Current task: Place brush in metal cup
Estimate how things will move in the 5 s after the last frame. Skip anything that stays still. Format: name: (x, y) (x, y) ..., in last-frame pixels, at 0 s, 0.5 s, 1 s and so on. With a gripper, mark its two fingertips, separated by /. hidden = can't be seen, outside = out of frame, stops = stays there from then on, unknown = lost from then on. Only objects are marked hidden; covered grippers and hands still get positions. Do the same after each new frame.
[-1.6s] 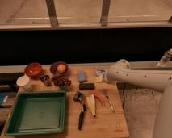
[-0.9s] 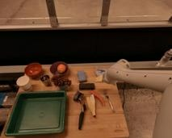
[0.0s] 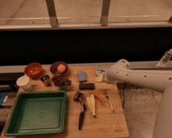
robot's right gripper: (96, 81)/(112, 83) (96, 81)/(112, 83) (93, 85)/(110, 86) (89, 89)/(106, 89) (84, 97)/(101, 95) (80, 102)/(98, 99) (77, 104)/(95, 99) (75, 106)/(92, 100) (72, 108)/(89, 101) (69, 111)/(85, 104) (69, 113)/(83, 107)

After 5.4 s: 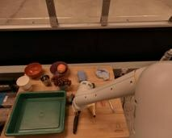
black-handled dish brush: (75, 112) (76, 112) (81, 102) (83, 87) (81, 71) (68, 66) (59, 67) (59, 67) (55, 68) (50, 71) (46, 73)
robot's right gripper: (74, 111)/(80, 108) (77, 109)/(78, 108) (83, 99)/(84, 98) (87, 85)/(88, 85) (83, 70)/(84, 70) (71, 64)/(73, 64) (62, 65)/(63, 64) (61, 65)/(62, 65) (56, 67)/(57, 67) (51, 69)/(52, 69) (48, 72)/(49, 71)

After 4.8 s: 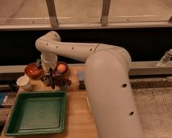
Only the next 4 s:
black-handled dish brush: (47, 72) (46, 74) (45, 76) (45, 78) (45, 80) (45, 81) (44, 82) (45, 81) (46, 81)
robot's right gripper: (49, 71)/(50, 70) (48, 73)/(49, 72) (47, 75)/(48, 74) (46, 78)/(47, 77) (46, 80)/(47, 79) (43, 82)/(50, 79) (41, 83)/(51, 78) stops

